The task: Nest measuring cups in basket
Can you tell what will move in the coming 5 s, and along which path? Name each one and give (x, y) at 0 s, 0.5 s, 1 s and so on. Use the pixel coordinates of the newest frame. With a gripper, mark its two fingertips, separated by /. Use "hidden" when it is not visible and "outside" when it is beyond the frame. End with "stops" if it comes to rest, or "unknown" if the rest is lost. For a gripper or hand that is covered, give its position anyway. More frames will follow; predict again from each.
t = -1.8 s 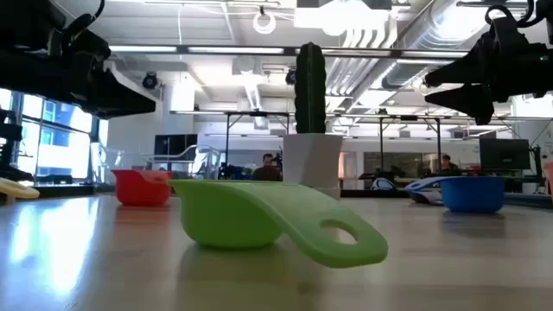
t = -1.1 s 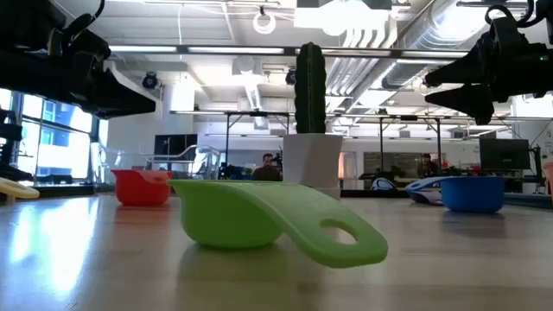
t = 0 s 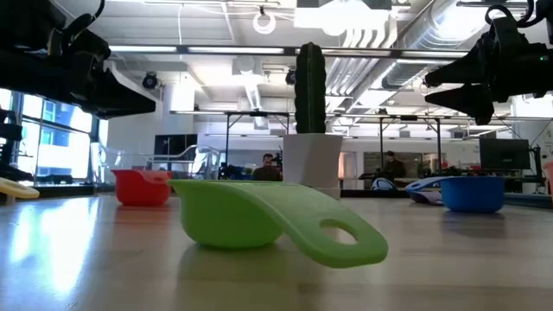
robot's right gripper: (425, 81)/(425, 100) (425, 81)/(425, 100) (425, 81)/(425, 100) (425, 81)/(425, 100) (425, 81)/(425, 100) (425, 80)/(425, 98) (423, 72)/(426, 95) outside/(440, 19) outside/(434, 20) (427, 34)/(442, 61) (492, 61)/(509, 88)

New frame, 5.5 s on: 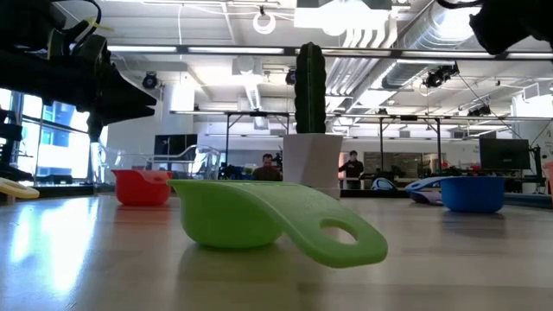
orange measuring cup: (550, 177) (548, 181) (547, 185) (545, 189) (425, 135) (348, 130) (355, 165) (370, 181) (375, 186) (378, 190) (378, 190)
robot's right gripper: outside outside outside outside (425, 128)/(425, 128) (334, 127)/(334, 127) (362, 173)/(362, 173) (374, 180)/(374, 180) (382, 186)/(383, 186) (383, 187)/(384, 187) (378, 185)/(389, 187)

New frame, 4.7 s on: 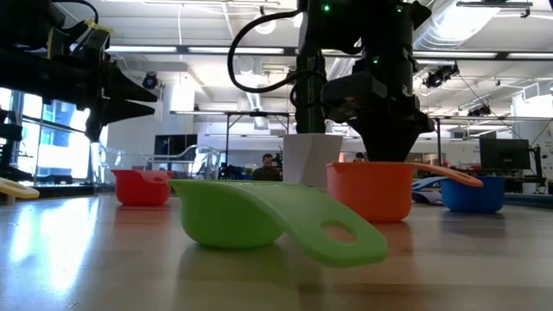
red measuring cup: (143, 187) (143, 187) (143, 187) (143, 187) (143, 187) (143, 187) (143, 187) (146, 181) (163, 153) (180, 125) (176, 95)
robot's left gripper: (156, 110)/(158, 100) (156, 110)/(158, 100) (156, 110)/(157, 101) (152, 105)/(154, 95) (139, 104)/(145, 93) (123, 145)/(133, 137) (121, 168)/(133, 163) (120, 182)/(132, 178) (133, 178)/(134, 177) (168, 143)/(169, 143) (168, 102)/(169, 102)
robot's right gripper: (381, 186)/(386, 187) (378, 184)/(391, 186) (371, 172)/(386, 175) (358, 127)/(371, 129) (321, 74)/(333, 80) (311, 53)/(320, 60) (311, 58)/(319, 63) (311, 58)/(319, 63) (311, 58)/(319, 63) (315, 53)/(323, 60) (283, 21)/(295, 33)

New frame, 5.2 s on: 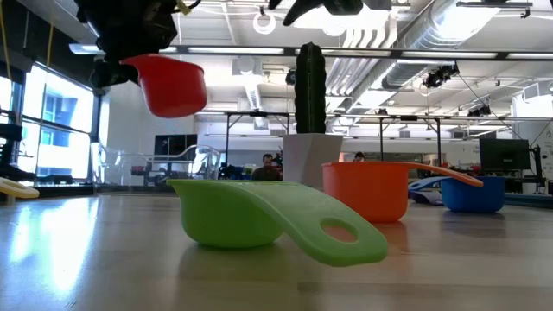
red measuring cup: (170, 85) (156, 75) (167, 73) (194, 70) (212, 61) (221, 55) (229, 47) (243, 41) (278, 48) (323, 68) (348, 87)
robot's left gripper: (167, 96)/(167, 95) (158, 84)/(159, 83) (182, 72)/(183, 72) (200, 70)/(200, 70) (212, 62)/(212, 61) (220, 55)/(220, 55) (219, 54)/(221, 50) (220, 49)/(224, 38) (222, 32)/(225, 17) (222, 31)/(225, 16) (225, 36)/(229, 22)
robot's right gripper: (272, 9)/(285, 23) outside (238, 0)/(256, 21) (232, 27)/(253, 46) (232, 42)/(254, 60) (248, 56)/(250, 58) (250, 58)/(250, 58) (260, 61)/(260, 61) (286, 60)/(286, 60) (323, 75)/(323, 75) (350, 88)/(350, 88)

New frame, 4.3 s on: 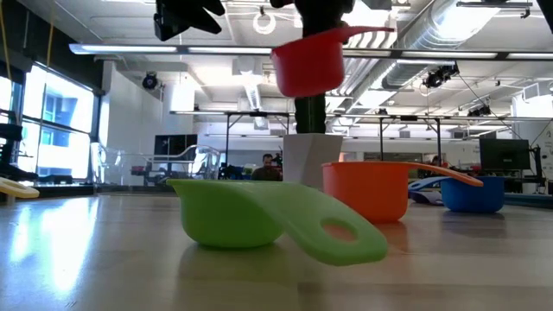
red measuring cup: (314, 62) (340, 80) (365, 99) (379, 116) (377, 133) (375, 150) (374, 164) (374, 178) (373, 186) stops
robot's left gripper: (221, 31)/(224, 16) (224, 35)/(227, 20) (225, 37)/(229, 23) (226, 36)/(230, 23) (226, 37)/(230, 23) (225, 37)/(229, 24) (225, 37)/(229, 24) (228, 43)/(231, 32) (231, 58)/(234, 51) (231, 64)/(233, 59) (232, 64)/(236, 59)
robot's right gripper: (310, 72)/(310, 72) (334, 74)/(334, 74) (354, 89)/(354, 89) (361, 127)/(361, 127) (359, 138)/(359, 138) (358, 151)/(358, 151) (356, 148)/(357, 153) (353, 112)/(359, 118) (406, 119)/(417, 123) (474, 120)/(488, 119) (497, 123)/(511, 121)

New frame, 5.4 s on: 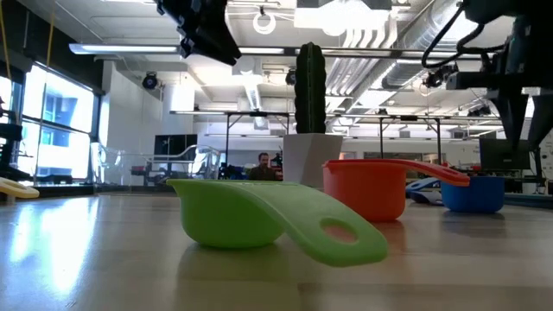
blue measuring cup: (468, 193) (468, 193) (468, 193) (468, 193) (461, 189) (471, 190) (466, 191) (466, 193) (465, 194) (450, 179) (403, 127)
robot's right gripper: (513, 150)/(529, 151) (494, 170)/(509, 172) (492, 179)/(508, 181) (496, 181)/(499, 181) (487, 174)/(487, 174) (496, 172)/(496, 172) (493, 176)/(494, 176) (482, 175)/(499, 175) (484, 192)/(501, 191) (482, 186)/(483, 186) (407, 123)/(408, 123)

